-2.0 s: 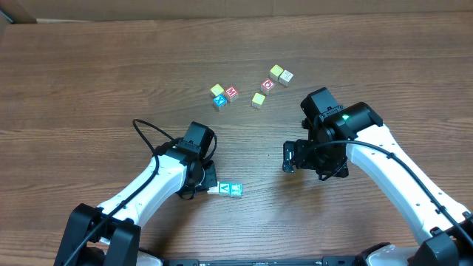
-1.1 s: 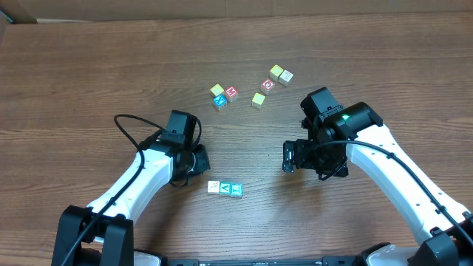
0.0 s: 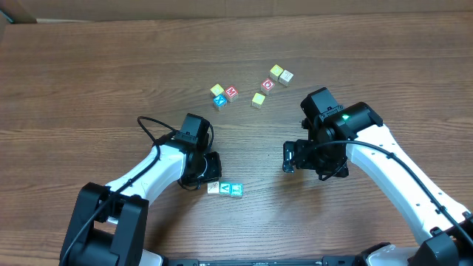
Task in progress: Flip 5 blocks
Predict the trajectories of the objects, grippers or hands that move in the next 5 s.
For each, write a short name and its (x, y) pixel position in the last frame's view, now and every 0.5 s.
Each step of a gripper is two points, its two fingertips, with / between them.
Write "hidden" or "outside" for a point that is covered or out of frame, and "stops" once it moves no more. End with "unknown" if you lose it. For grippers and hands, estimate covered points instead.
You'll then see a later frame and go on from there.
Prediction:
robot's left gripper: (215, 176)/(215, 176) (217, 174)/(217, 174) (218, 175)/(218, 175) (219, 176)/(219, 176) (218, 178)/(218, 178) (217, 171)/(217, 171) (194, 181)/(195, 181) (197, 186)/(197, 186) (204, 183)/(204, 183) (203, 181)/(203, 181) (197, 191)/(197, 191)

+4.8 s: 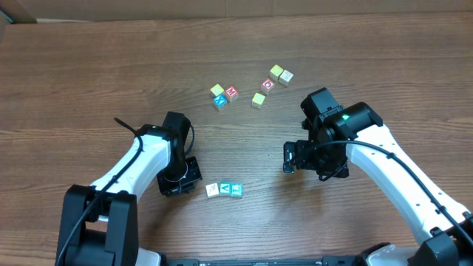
robot's left gripper: (190, 190)/(190, 190) (206, 190)/(206, 190) (206, 188)/(207, 188) (196, 190)/(196, 190) stops
robot's right gripper: (284, 168)/(321, 173) (284, 168)/(321, 173) (284, 168)/(321, 173) (298, 176)/(304, 177) (281, 189)/(281, 189) (260, 190)/(260, 190) (260, 196)/(260, 196) (255, 194)/(255, 194) (260, 201)/(260, 201) (242, 210)/(242, 210) (242, 210)/(242, 210)

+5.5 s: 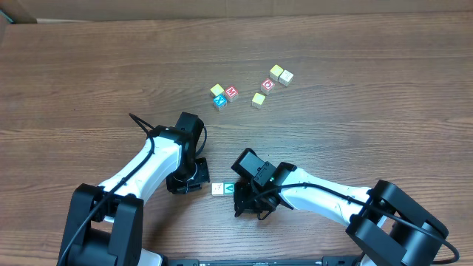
robot's left gripper: (196, 188)/(196, 188) (196, 188)/(196, 188) (196, 188)/(196, 188) (196, 189)/(196, 189) (196, 188)/(196, 188) (198, 188)/(198, 188) (204, 189)/(204, 189) (209, 189)/(209, 189) stops
robot's right gripper: (240, 208)/(240, 208) (240, 207)/(240, 207) (240, 208)/(240, 208) (242, 211)/(242, 211) (262, 188)/(262, 188) (254, 188)/(255, 188) (251, 188)/(251, 188) (252, 190)/(252, 190) (250, 193)/(250, 193) stops

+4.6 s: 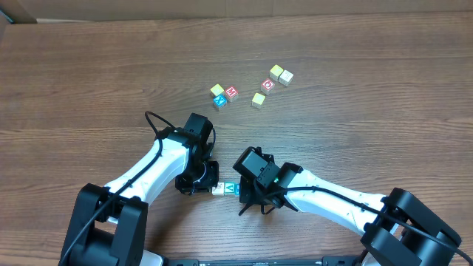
robot's left gripper: (209, 189)/(209, 189) (209, 185)/(209, 185) (209, 182)/(209, 182) (209, 182)/(209, 182) (211, 179)/(211, 179) (213, 174)/(213, 174) (214, 171)/(214, 171) (215, 170)/(215, 170) (208, 173)/(208, 173) stops

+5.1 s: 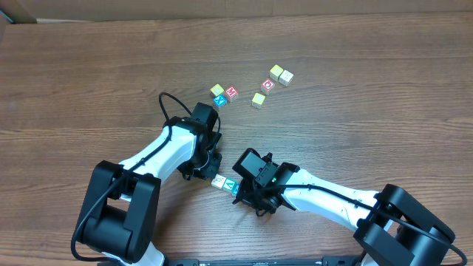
robot's left gripper: (207, 175)/(207, 175) (212, 178)/(212, 178) (212, 178)/(212, 178) (212, 178)/(212, 178) (212, 178)/(212, 178) (215, 175)/(215, 175) (218, 171)/(218, 171) (218, 169)/(219, 169) (220, 167)/(220, 167) stops

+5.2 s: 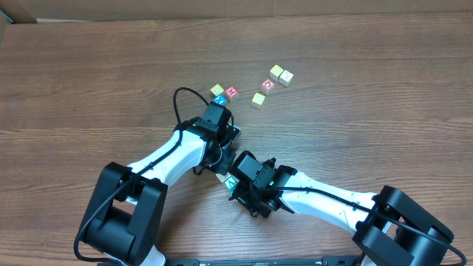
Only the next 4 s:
robot's left gripper: (223, 164)/(223, 164) (225, 163)/(225, 163) (225, 163)/(225, 163) (225, 163)/(225, 163) (223, 162)/(223, 162) (218, 160)/(218, 160) (213, 161)/(213, 161) stops

